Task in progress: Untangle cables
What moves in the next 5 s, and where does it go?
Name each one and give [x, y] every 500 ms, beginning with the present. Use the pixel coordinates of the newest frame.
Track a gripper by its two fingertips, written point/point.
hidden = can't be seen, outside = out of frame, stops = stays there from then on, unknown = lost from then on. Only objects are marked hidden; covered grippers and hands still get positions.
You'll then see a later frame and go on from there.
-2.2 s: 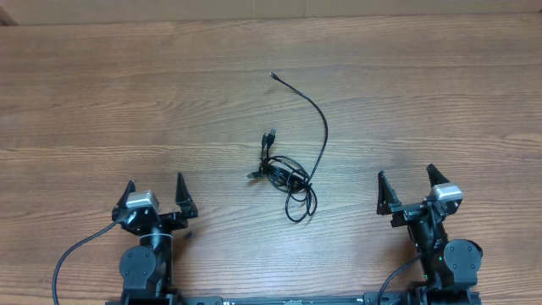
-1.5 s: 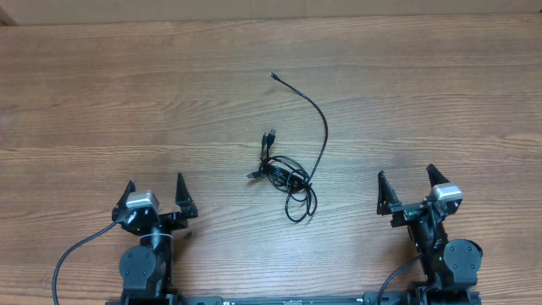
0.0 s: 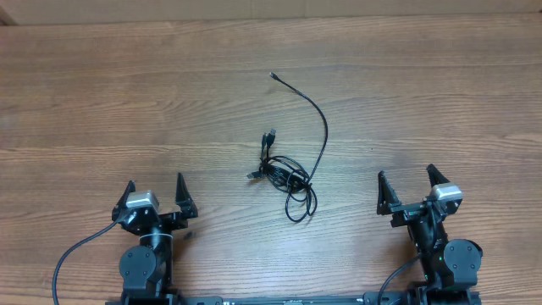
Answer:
robot's left gripper: [134, 182]/[179, 175] [134, 182]/[179, 175] [134, 182]/[179, 175] [134, 182]/[179, 175] [134, 182]/[179, 175] [139, 186]/[184, 181] [141, 192]/[187, 189] [149, 189]/[194, 188] [159, 183]/[201, 183] [163, 180]/[205, 181] [169, 180]/[210, 182]

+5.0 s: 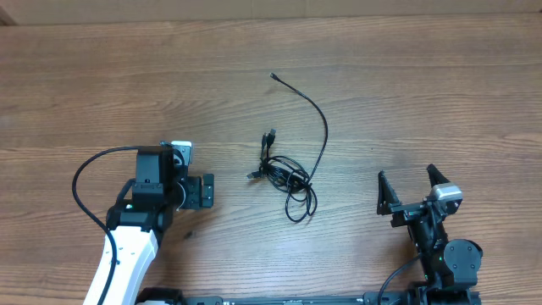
robot's left gripper: [169, 180]/[210, 182] [188, 175]/[227, 185] [200, 168]/[237, 181] [205, 171]/[242, 181] stops

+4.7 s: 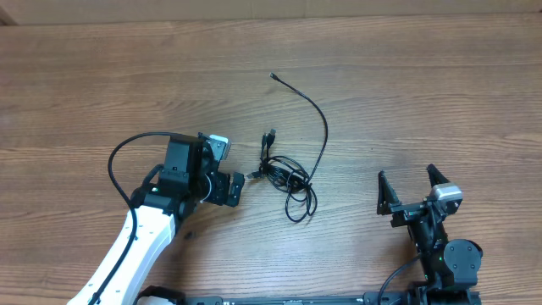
robot's left gripper: [205, 171]/[243, 181] [205, 171]/[243, 181] [205, 171]/[242, 182] [206, 171]/[243, 182] [207, 171]/[244, 181] [207, 171]/[244, 181] [208, 170]/[245, 179] [228, 157]/[265, 171] [240, 163]/[274, 168] [255, 174]/[282, 170] [262, 177]/[298, 169]

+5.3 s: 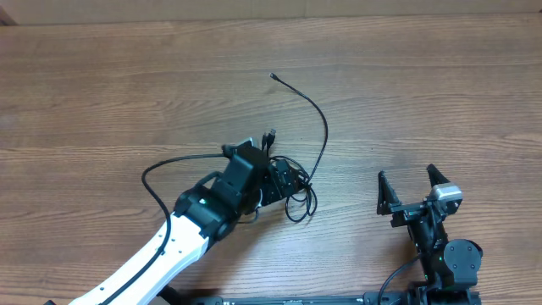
tangled black cables: [291, 168] [291, 168] [291, 168] [291, 168] [291, 168] [293, 170] [295, 165] [301, 168] [304, 178] [299, 175] [290, 161]
robot's left gripper: [260, 188]/[295, 173] [265, 168]/[302, 143] [271, 183]/[303, 157] [271, 185]/[297, 159] [278, 177]/[289, 165] [283, 170]/[283, 170] [284, 163]/[284, 163] [288, 151]/[288, 151] [306, 185]/[306, 186] [301, 166]/[302, 166] [281, 140]/[281, 140]
robot's right gripper: [382, 173]/[427, 166] [382, 173]/[427, 166] [382, 173]/[427, 166] [382, 173]/[427, 166] [382, 173]/[427, 166] [382, 173]/[427, 166] [382, 173]/[427, 166] [382, 173]/[427, 166] [382, 173]/[427, 166] [382, 173]/[427, 166] [368, 185]/[405, 173]

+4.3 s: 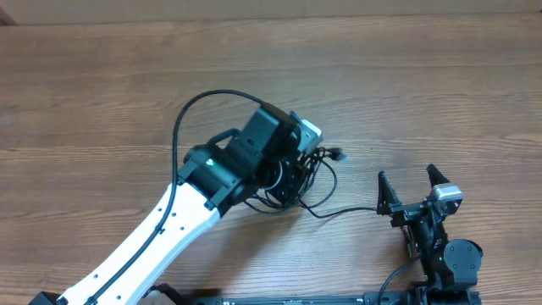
tangled black cables: [302, 180] [293, 166] [284, 152] [285, 137] [293, 121] [311, 120] [332, 130] [341, 137] [345, 140] [344, 142] [337, 137]
robot's left gripper: [300, 172]/[300, 172] [296, 152]/[296, 152] [271, 131]/[271, 132] [276, 130]/[276, 130] [290, 109]/[291, 109] [302, 104]/[302, 104] [328, 121]/[328, 121] [331, 123]/[331, 123] [340, 130]/[341, 130] [343, 127]/[343, 127] [327, 111]/[327, 112]
robot's right gripper: [382, 173]/[427, 166] [373, 178]/[413, 167] [378, 190]/[414, 179] [358, 189]/[380, 169] [356, 170]/[361, 174] [341, 175]/[347, 178] [336, 160]/[345, 172] [333, 158]/[341, 168] [335, 162]/[338, 166] [338, 165]/[339, 167] [344, 166]/[346, 167]

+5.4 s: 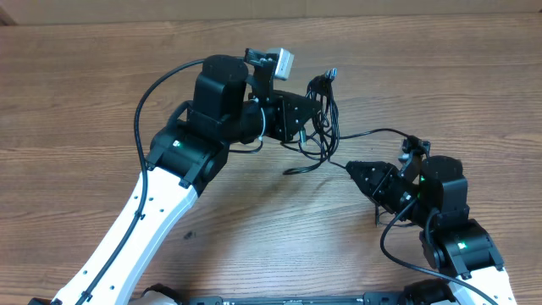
tangled black cables: [324, 125] [316, 135] [308, 146] [305, 154] [306, 161] [306, 164] [305, 164] [314, 167] [321, 174] [327, 177] [328, 174]
robot's left gripper: [317, 104]/[317, 104] [311, 112]/[312, 112] [307, 127]/[307, 127] [304, 136]/[304, 136] [284, 142]/[284, 142] [284, 144]/[284, 145] [284, 144]/[284, 144] [291, 148]/[291, 148] [303, 157]/[303, 157] [315, 166]/[315, 166] [319, 159]/[318, 160]
robot's right gripper: [349, 167]/[351, 168] [338, 158]/[343, 161] [322, 168]/[329, 165] [337, 147]/[350, 146] [343, 140]/[358, 131] [334, 161]/[345, 135] [331, 151]/[343, 129] [331, 150]/[341, 126] [329, 166]/[335, 138] [331, 164]/[333, 149] [334, 144]/[335, 140]

